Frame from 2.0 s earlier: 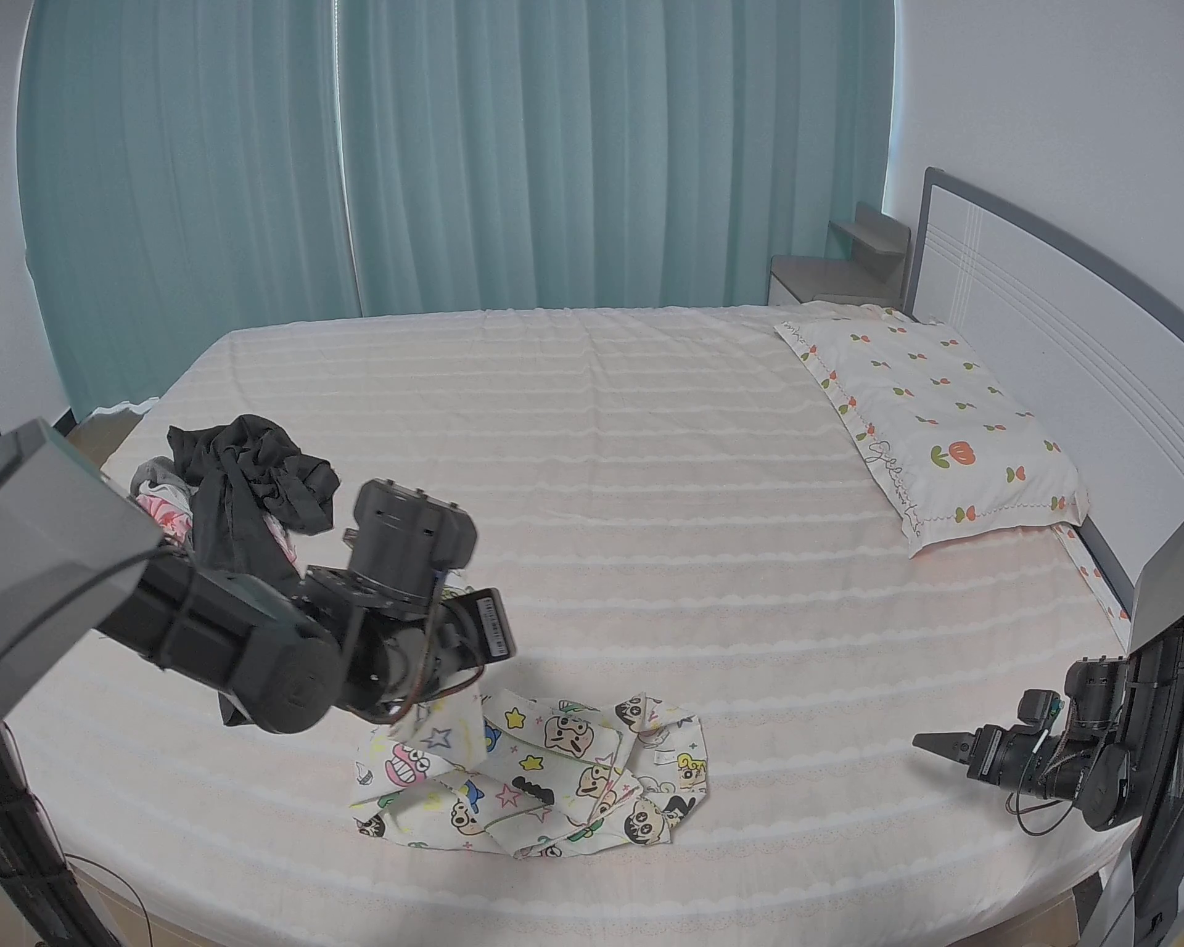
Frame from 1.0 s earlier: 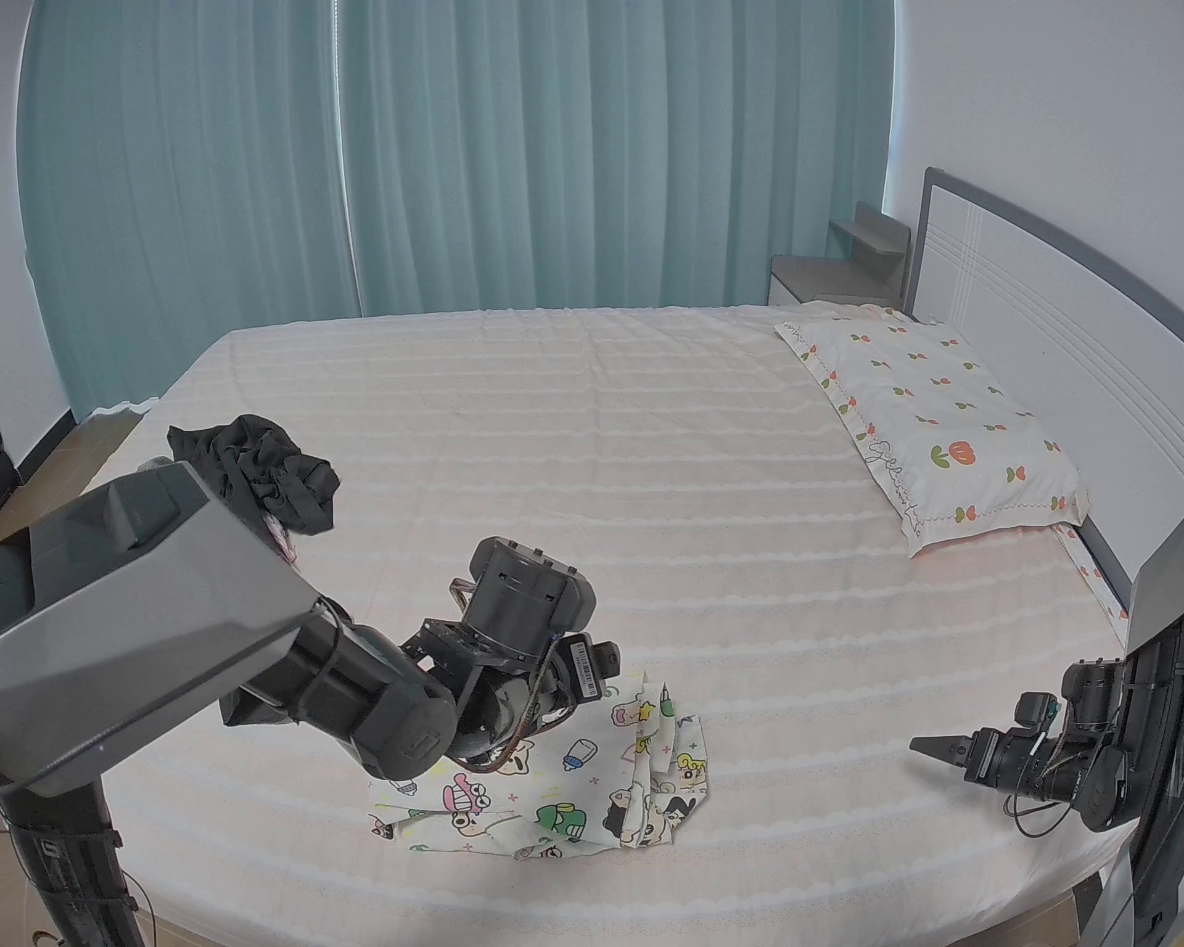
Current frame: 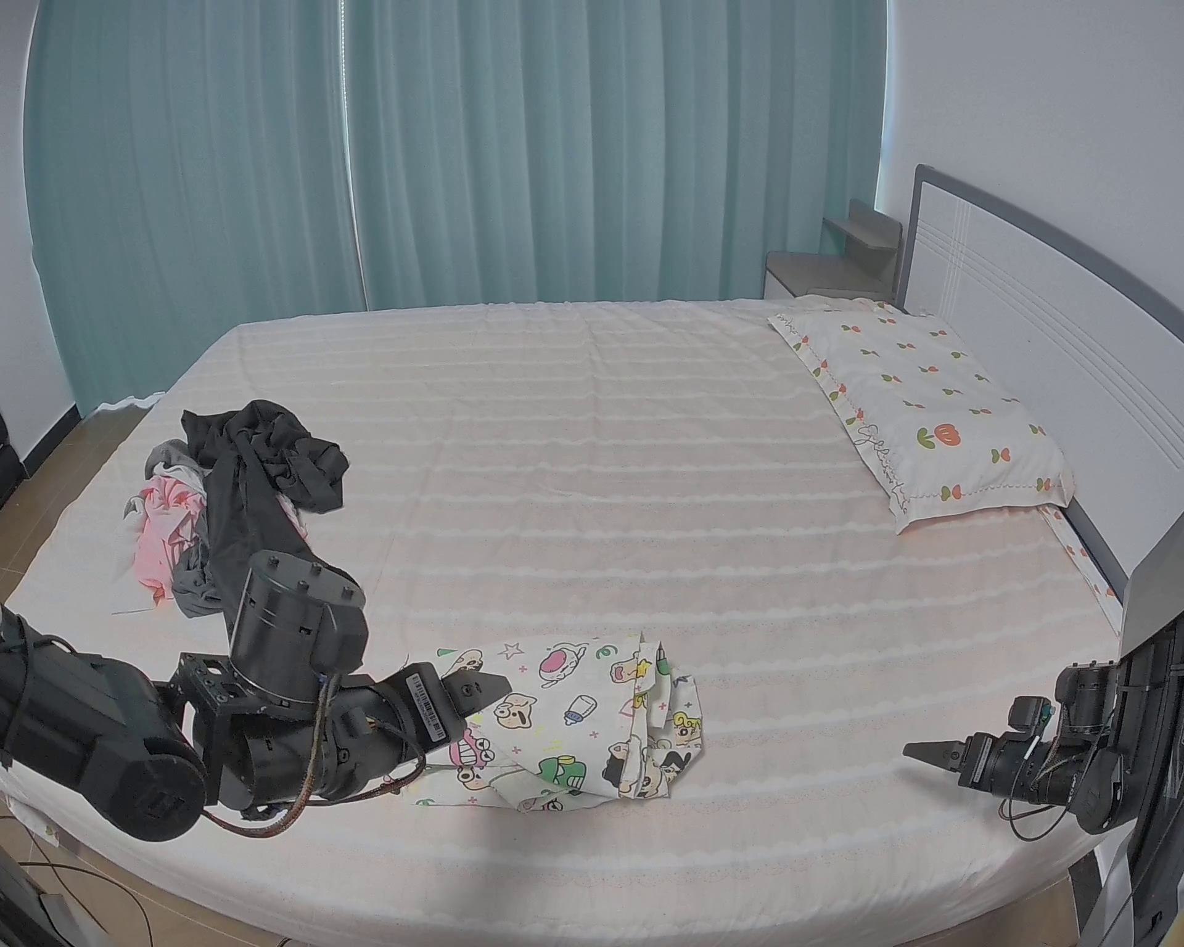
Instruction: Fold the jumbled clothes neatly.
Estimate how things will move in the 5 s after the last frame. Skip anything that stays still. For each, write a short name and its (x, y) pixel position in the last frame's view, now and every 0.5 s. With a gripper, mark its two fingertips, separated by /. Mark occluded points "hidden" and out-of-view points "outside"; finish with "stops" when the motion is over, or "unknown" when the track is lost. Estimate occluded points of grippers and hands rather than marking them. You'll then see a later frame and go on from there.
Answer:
white cartoon-print garment: (542, 723) (564, 720) (604, 725) (643, 730) (651, 731) stops
robot's left gripper: (405, 734)/(496, 688) (395, 701)/(475, 647) (386, 698)/(461, 641) (392, 711)/(462, 653) (395, 725)/(466, 670) stops
robot's right gripper: (908, 750)/(951, 765) (901, 746)/(945, 758) (833, 727)/(882, 732) (758, 762)/(816, 752) (711, 774)/(772, 757) (691, 778)/(751, 761) (700, 786)/(761, 770) (701, 798)/(764, 779) (689, 793)/(748, 773) (738, 765)/(740, 764) (772, 743)/(775, 742)

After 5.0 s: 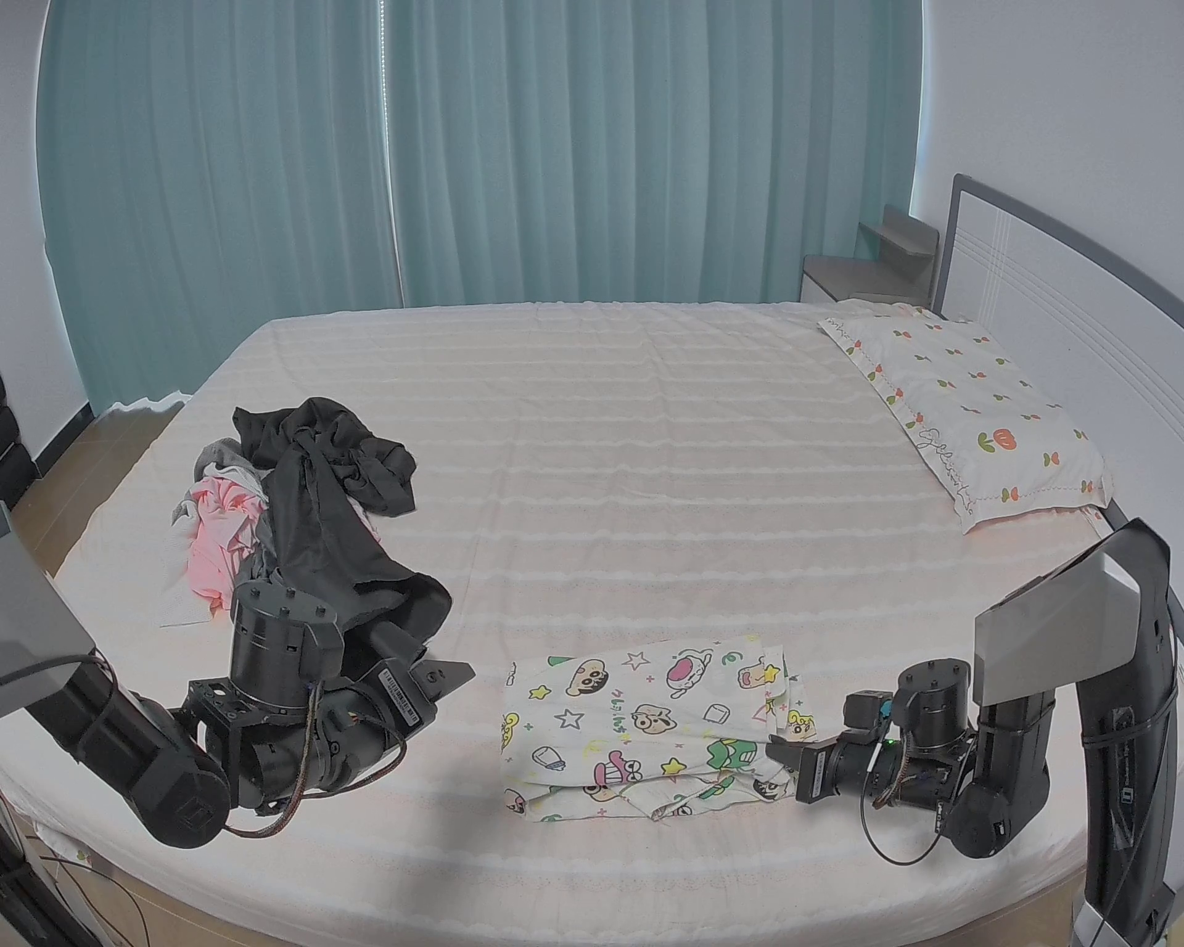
robot's right gripper: (772, 743)/(775, 742) (787, 750)/(789, 750) (771, 745)/(825, 733) (748, 633)/(803, 638) (720, 642)/(772, 655) (705, 655)/(757, 666) (750, 654)/(752, 655) (775, 636)/(777, 637) (785, 652)/(789, 653) (750, 702)/(806, 708) (731, 721)/(775, 723)

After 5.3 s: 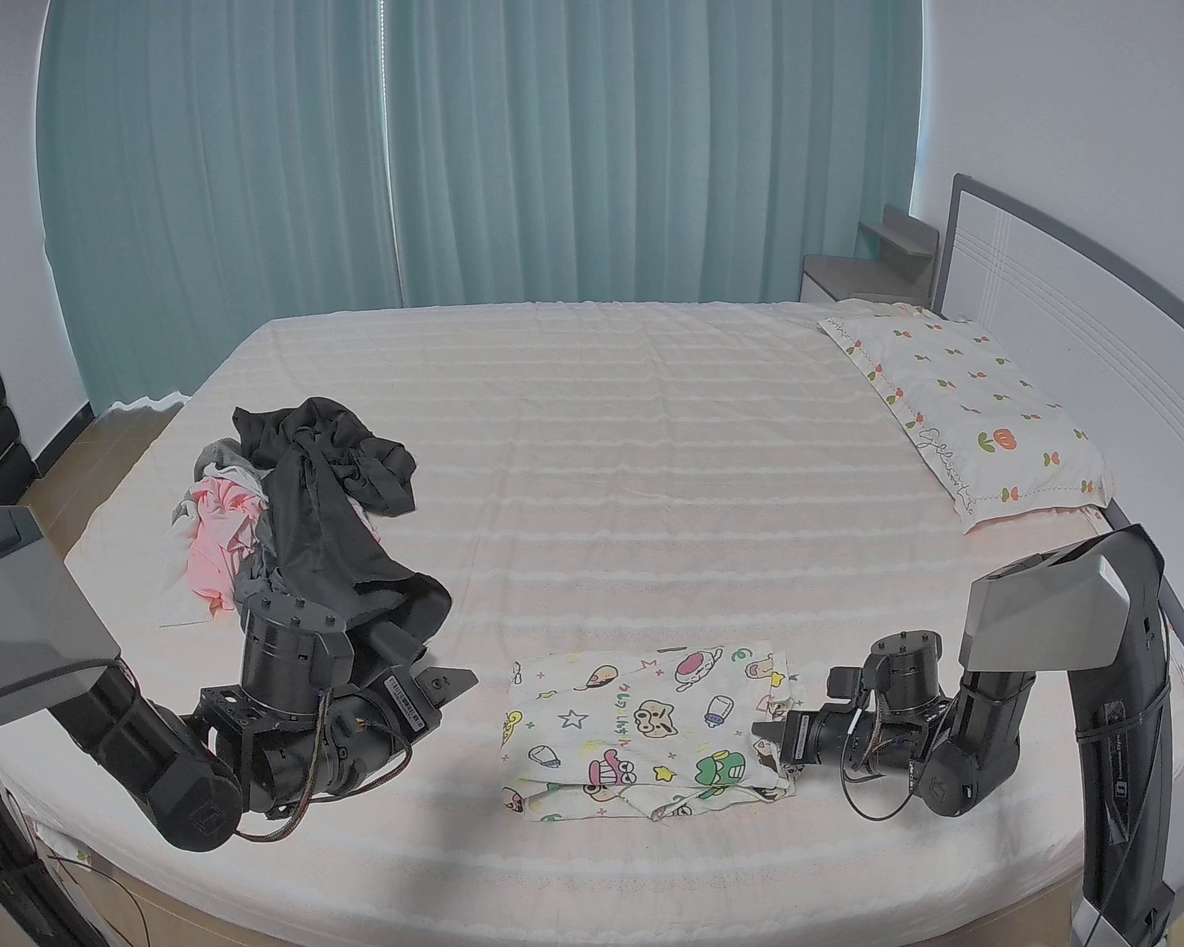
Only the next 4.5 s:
robot's left gripper: (397, 735)/(469, 681) (398, 734)/(469, 681) (398, 734)/(469, 681) (397, 734)/(468, 681) (417, 715)/(490, 661) (481, 721)/(563, 698) (512, 722)/(591, 709) (568, 719)/(585, 716) (568, 711)/(578, 709) (565, 703)/(575, 702)
robot's right gripper: (757, 727)/(759, 727) (786, 726)/(789, 726) (794, 733)/(797, 733) (777, 737)/(814, 738) (780, 721)/(838, 725) (767, 717)/(825, 721) (739, 715)/(798, 717) (743, 722)/(750, 722) (751, 719)/(755, 719) (758, 712)/(762, 712)

